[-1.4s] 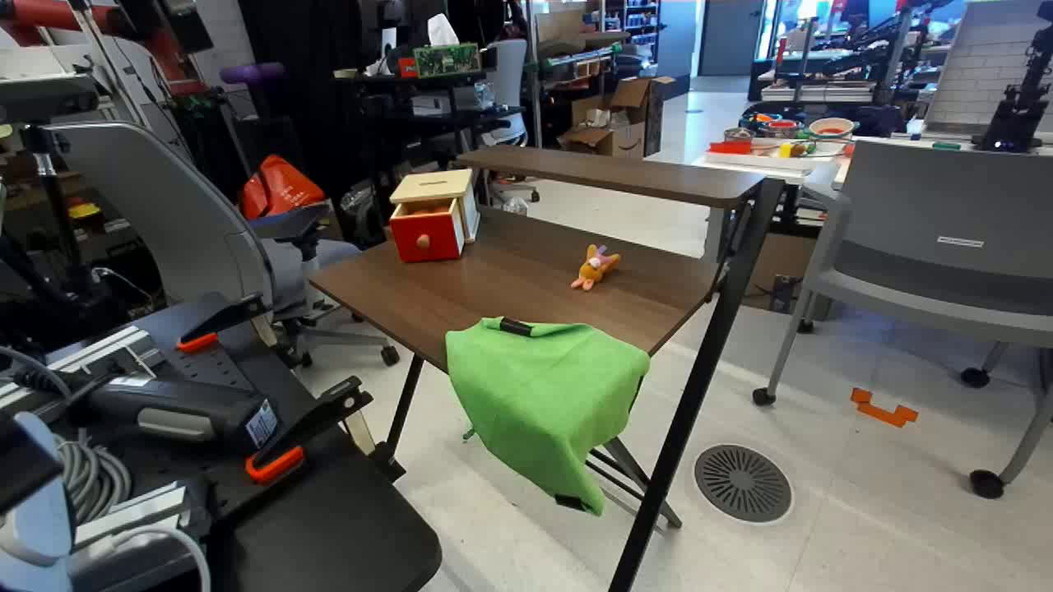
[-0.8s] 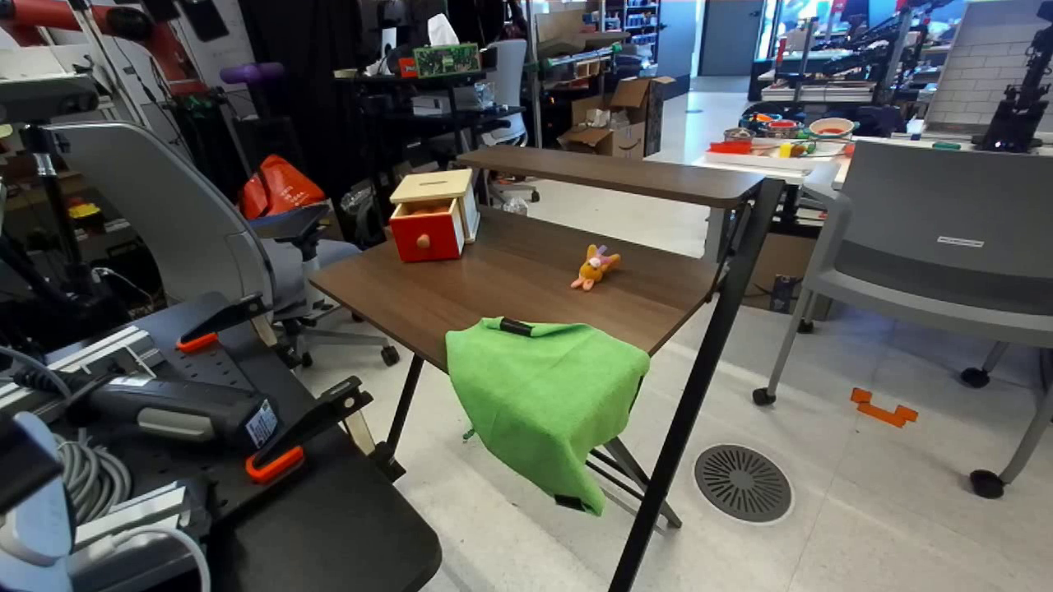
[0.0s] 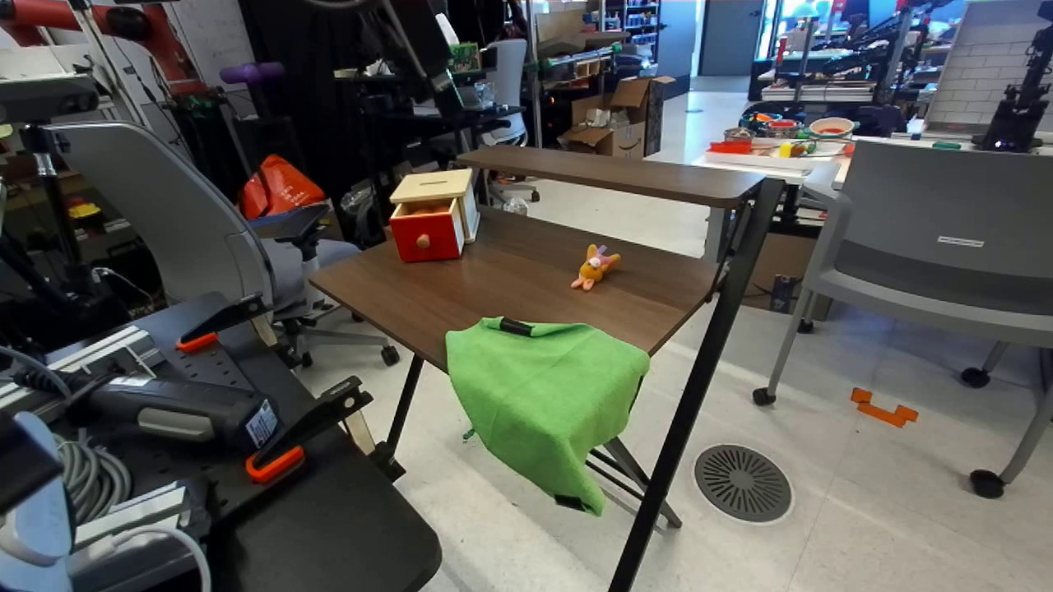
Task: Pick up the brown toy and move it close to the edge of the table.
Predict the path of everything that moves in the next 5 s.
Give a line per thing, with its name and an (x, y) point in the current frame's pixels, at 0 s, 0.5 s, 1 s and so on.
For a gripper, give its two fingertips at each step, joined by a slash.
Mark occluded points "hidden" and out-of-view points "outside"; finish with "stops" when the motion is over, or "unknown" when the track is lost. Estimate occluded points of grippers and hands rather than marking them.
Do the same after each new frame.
brown plush toy: (594, 268) (594, 268) (594, 268) (594, 267) (601, 246) (609, 224) (609, 194) (580, 152) (531, 149) (479, 177) (427, 218)
gripper: (451, 111)/(425, 99) (544, 194)/(521, 178) (575, 251)/(556, 234) (595, 269)/(576, 251) (603, 277)/(591, 265) (619, 258)/(614, 254) (617, 198)/(612, 195) (587, 154)/(582, 152) (539, 152)/(533, 149) (492, 170)/(486, 168) (436, 222)/(430, 218)

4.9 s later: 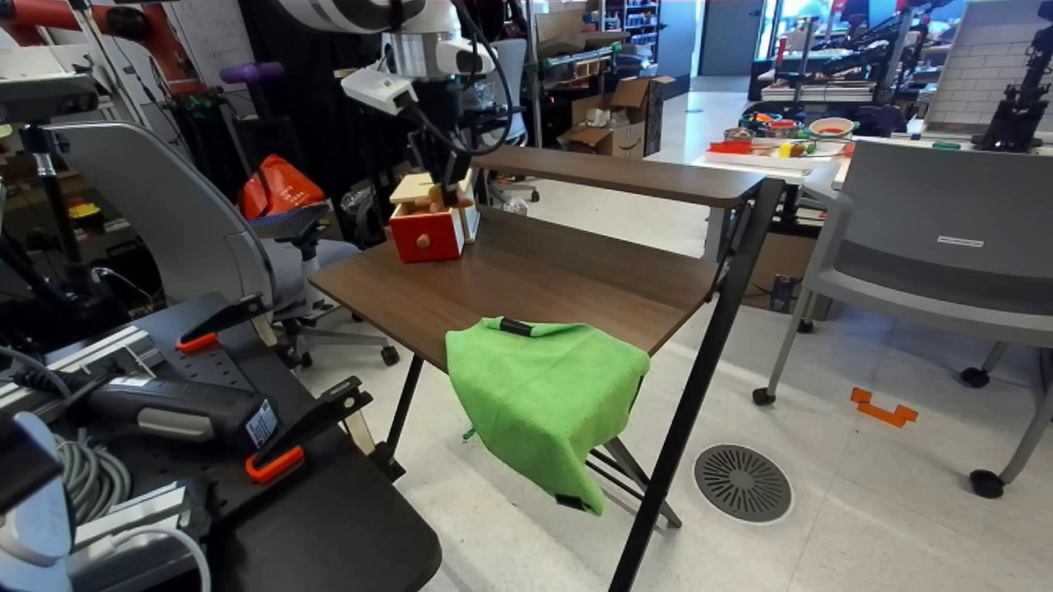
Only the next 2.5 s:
brown plush toy: (441, 197) (390, 276) (368, 306) (348, 332) (376, 322) (407, 310)
gripper: (451, 205)/(445, 202) (399, 280)/(394, 275) (332, 356)/(328, 349) (358, 346)/(354, 338) (394, 315)/(391, 307) (422, 307)/(418, 299)

